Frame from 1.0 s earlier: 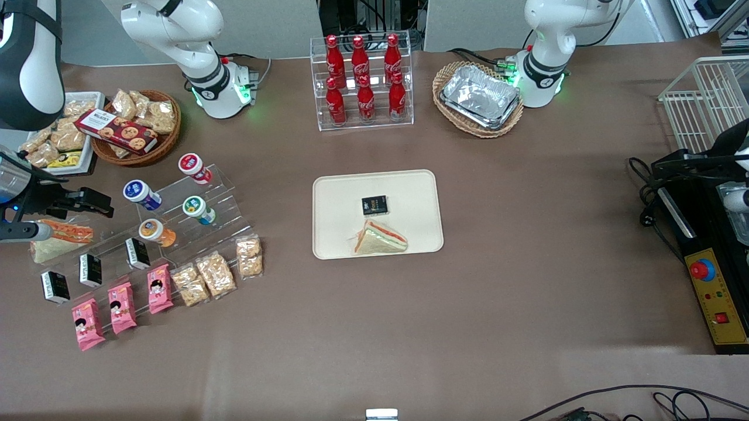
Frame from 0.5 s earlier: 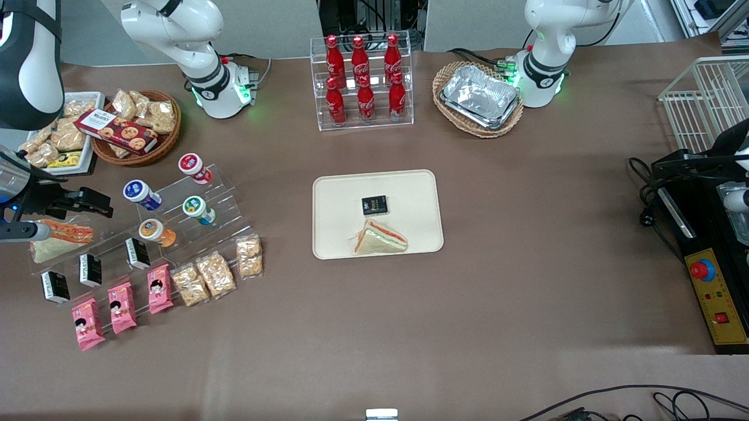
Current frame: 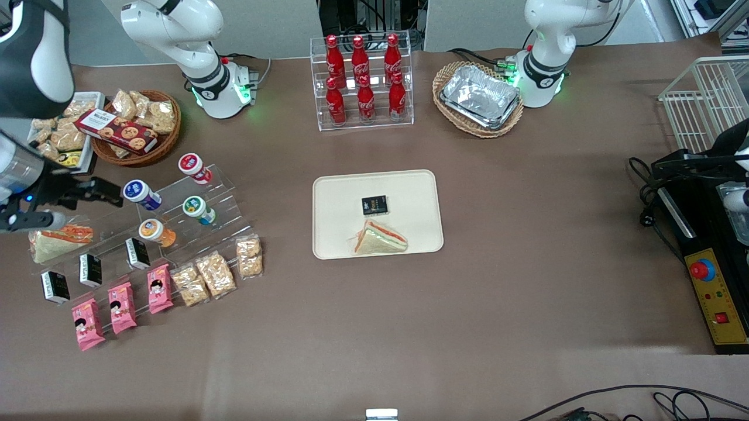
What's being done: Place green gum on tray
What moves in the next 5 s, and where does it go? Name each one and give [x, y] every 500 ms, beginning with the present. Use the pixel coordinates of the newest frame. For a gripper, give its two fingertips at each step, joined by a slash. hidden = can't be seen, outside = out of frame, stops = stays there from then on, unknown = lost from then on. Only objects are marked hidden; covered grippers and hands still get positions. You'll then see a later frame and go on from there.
green gum bottle: [199, 210] [199, 210] [199, 210] [199, 210] [199, 210] [199, 210] [199, 210] [199, 210] [195, 211] [162, 185] [220, 163]
gripper: [79, 206]/[120, 204] [110, 171]/[150, 168] [117, 158]/[156, 155] [145, 181]/[181, 177] [168, 201]/[201, 197] [178, 208]/[209, 205] [181, 208]/[212, 205] [189, 210]/[208, 208] [183, 209]/[203, 207] [145, 181]/[169, 178] [207, 154]/[232, 154]

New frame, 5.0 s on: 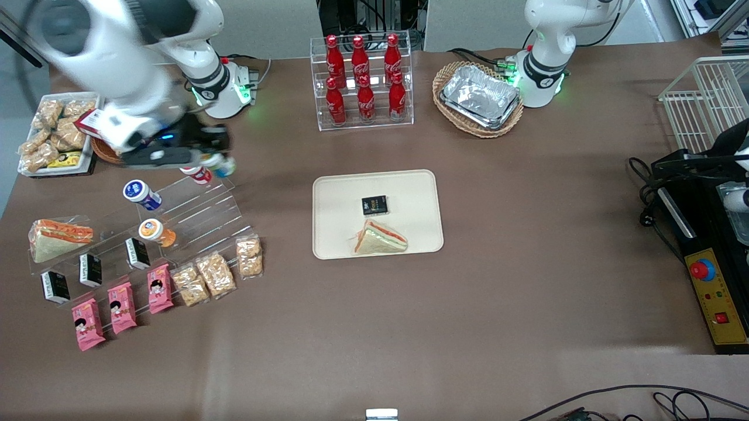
green gum bottle: [217, 163] [289, 167] [333, 184] [335, 190] stops
gripper: [202, 156]/[226, 155] [288, 156]/[311, 158] [323, 184]/[342, 187] [325, 191]/[343, 193] [330, 189]/[347, 192] [330, 191]/[348, 193] [327, 189]/[351, 193] [324, 189]/[353, 193] [300, 193]/[331, 199] [243, 185]/[279, 190] [166, 190]/[205, 191]

